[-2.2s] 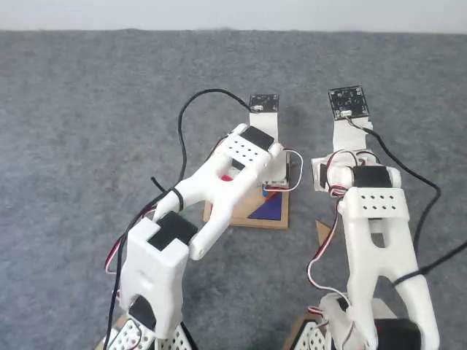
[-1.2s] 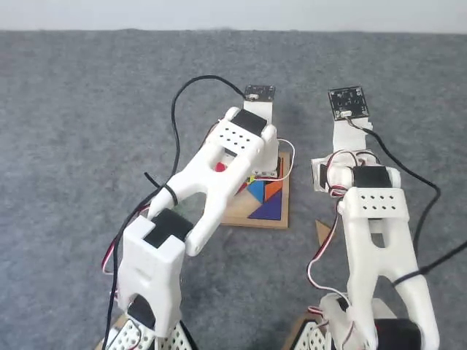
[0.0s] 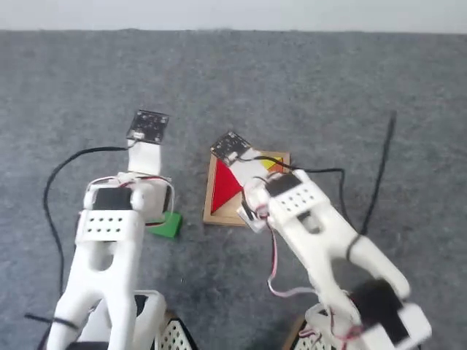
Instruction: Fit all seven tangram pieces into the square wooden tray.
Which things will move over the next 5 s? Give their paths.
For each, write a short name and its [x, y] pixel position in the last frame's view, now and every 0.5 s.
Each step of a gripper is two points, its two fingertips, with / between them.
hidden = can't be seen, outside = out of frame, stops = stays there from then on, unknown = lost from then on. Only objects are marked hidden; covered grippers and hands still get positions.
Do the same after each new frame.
small tan wooden triangle: hidden hidden [324, 235] [324, 235] [324, 235] [324, 235] [324, 235] [324, 235] [325, 234] [327, 231] [329, 225]
left gripper: [140, 208]/[154, 210] [125, 215]/[139, 216] [129, 220]/[142, 222] stops
right gripper: [260, 198]/[253, 203] [259, 196]/[253, 201] [255, 188]/[249, 193] [258, 187]/[252, 192] [285, 191]/[277, 197] [324, 216]/[310, 226] [329, 230]/[311, 245] [332, 229]/[316, 241] [332, 229]/[319, 239] [334, 226]/[321, 235] [320, 212]/[308, 222]

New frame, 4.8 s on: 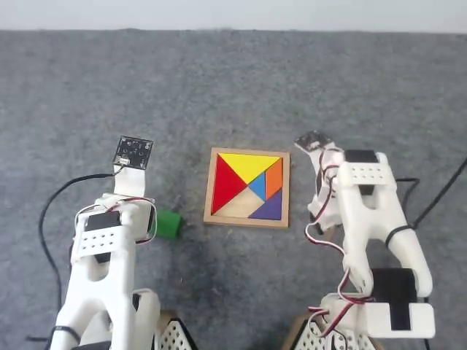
small tan wooden triangle: [329, 225] hidden hidden hidden hidden [228, 211] stops
left gripper: [130, 221]/[143, 223] [130, 221]/[143, 223] [124, 222]/[138, 223] [119, 222]/[132, 223] [119, 222]/[132, 223] [119, 222]/[132, 223] [119, 222]/[132, 223] [119, 222]/[132, 223] [119, 221]/[133, 222] [121, 216]/[140, 217] [127, 217]/[152, 221]
right gripper: [335, 221]/[321, 231] [298, 198]/[287, 209] [264, 201]/[258, 213] [230, 203]/[228, 217] [229, 203]/[226, 217] [237, 189]/[230, 201] [254, 176]/[245, 187] [273, 165]/[263, 174] [294, 156]/[282, 163] [324, 155]/[312, 159] [343, 155]/[330, 157]

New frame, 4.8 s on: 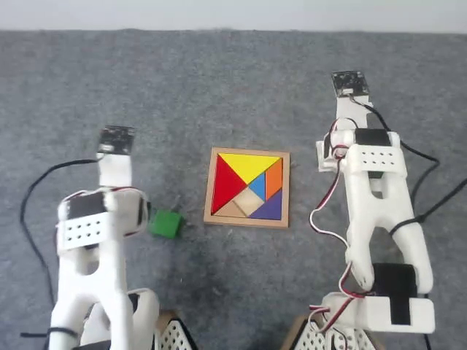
green square piece: [166, 225] [166, 225] [166, 224] [165, 224] [164, 222] [162, 220] [160, 218] [160, 212] [188, 190] [230, 183] [245, 192]
left gripper: [123, 213]/[144, 214] [134, 224]/[163, 230] [144, 232]/[178, 241] [150, 226]/[181, 230] [151, 218]/[180, 221] [149, 217]/[178, 219] [147, 215]/[175, 217] [147, 208]/[176, 211] [176, 183]/[203, 190] [220, 174]/[244, 187] [236, 182]/[259, 198]

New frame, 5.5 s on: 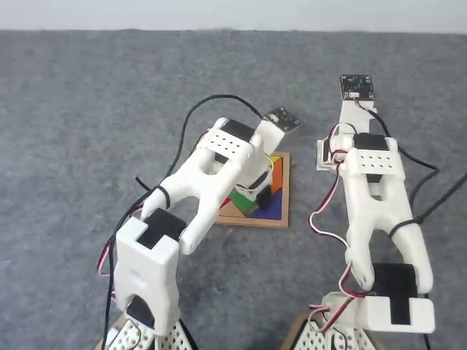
left gripper: [237, 190]/[263, 206] [216, 163]/[242, 173] [186, 142]/[212, 147] [140, 121]/[158, 117] [141, 153]/[157, 150] [142, 185]/[156, 184] [143, 217]/[155, 218] stops
right gripper: [344, 155]/[331, 156] [344, 155]/[331, 156] [344, 155]/[331, 156] [344, 162]/[331, 163] [338, 176]/[326, 178] [332, 190]/[321, 192] [327, 203]/[317, 206] [318, 223]/[308, 227] [314, 236]/[305, 241] stops

